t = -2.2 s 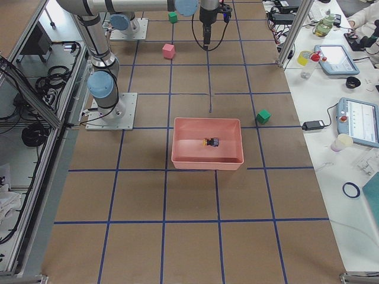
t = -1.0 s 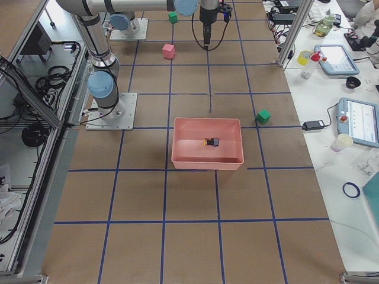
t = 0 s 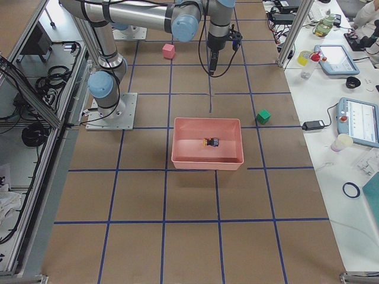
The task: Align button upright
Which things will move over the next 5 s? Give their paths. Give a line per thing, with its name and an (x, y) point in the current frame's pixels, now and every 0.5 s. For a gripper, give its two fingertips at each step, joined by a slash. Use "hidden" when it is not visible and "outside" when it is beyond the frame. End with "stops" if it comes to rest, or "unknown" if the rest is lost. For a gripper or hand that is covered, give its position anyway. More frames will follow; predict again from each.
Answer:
robot's right gripper: (212, 61)/(211, 74) (220, 97)/(218, 111) (221, 117)/(218, 132) (219, 128)/(217, 142) (210, 135)/(207, 149) (206, 139)/(204, 153) (203, 143)/(201, 157) (201, 144)/(200, 157) (203, 143)/(202, 158) (204, 143)/(206, 158) (203, 143)/(206, 158)

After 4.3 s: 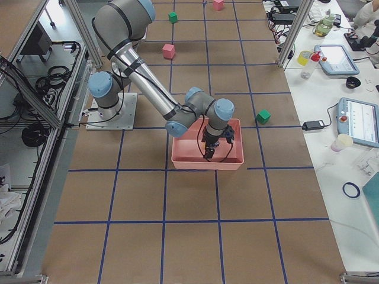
robot's right gripper: (203, 143)/(205, 158) (203, 143)/(206, 158) (203, 144)/(207, 158) (208, 143)/(211, 158) (214, 141)/(214, 156) (214, 141)/(215, 156) (214, 142)/(220, 156) (215, 142)/(223, 155) (215, 142)/(224, 155) (218, 137)/(223, 151) (218, 135)/(223, 149)

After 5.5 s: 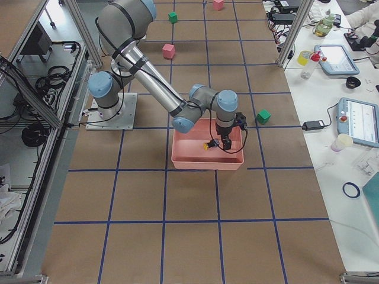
yellow-capped black push button: (211, 144) (211, 144) (211, 144) (211, 144) (211, 144) (211, 144) (211, 144) (214, 137) (219, 125) (224, 111) (226, 88)
robot's right gripper: (219, 135)/(225, 150) (216, 137)/(221, 151) (208, 138)/(213, 152) (206, 139)/(211, 153) (205, 139)/(211, 153) (205, 139)/(210, 154) (205, 141)/(209, 154) (206, 145)/(208, 151) (207, 134)/(209, 140) (218, 115)/(220, 121) (225, 87)/(227, 92)

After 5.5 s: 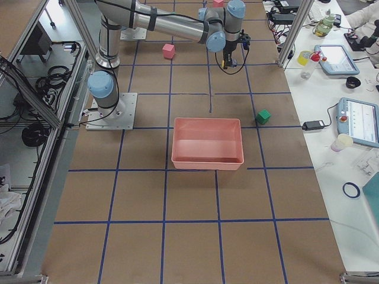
yellow-capped black push button: (229, 63) (221, 62) (212, 60) (204, 59) stops
robot's left gripper: outside outside outside outside outside outside/(199, 7) (200, 19)/(199, 27) (198, 38)/(197, 46) (199, 50)/(198, 58) (202, 57)/(201, 64) (203, 59)/(202, 63)
robot's right gripper: (224, 64)/(225, 69) (221, 59)/(221, 63) (218, 60)/(218, 62) (216, 58)/(216, 58) (216, 54)/(217, 59) (218, 54)/(220, 65) (215, 52)/(217, 63) (215, 57)/(219, 67) (210, 46)/(214, 58) (208, 48)/(211, 58) (208, 43)/(210, 54)

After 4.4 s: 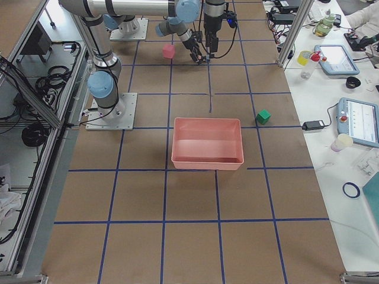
yellow-capped black push button: (204, 59) (204, 57) (205, 56) (204, 52) (203, 48) (203, 47) (207, 50) (210, 53) (210, 59) stops
robot's left gripper: (201, 56)/(201, 64) (203, 58)/(202, 64) (204, 58)/(203, 61) (206, 52)/(206, 55) (201, 43)/(203, 46) (200, 48)/(205, 50) (207, 50)/(213, 51) (208, 55)/(213, 55) (207, 57)/(213, 58) (208, 50)/(220, 51) (210, 33)/(219, 37)
robot's right gripper: (208, 48)/(211, 58) (208, 44)/(211, 55) (207, 40)/(210, 51) (207, 39)/(210, 51) (204, 38)/(207, 50) stops

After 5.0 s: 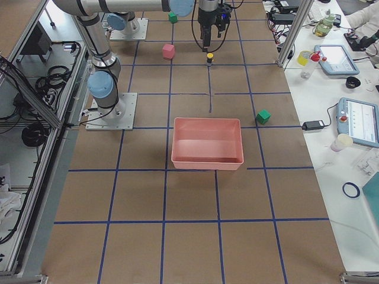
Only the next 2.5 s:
robot's left gripper: (210, 34)/(219, 38) (208, 13)/(211, 20) outside/(210, 2) outside outside outside

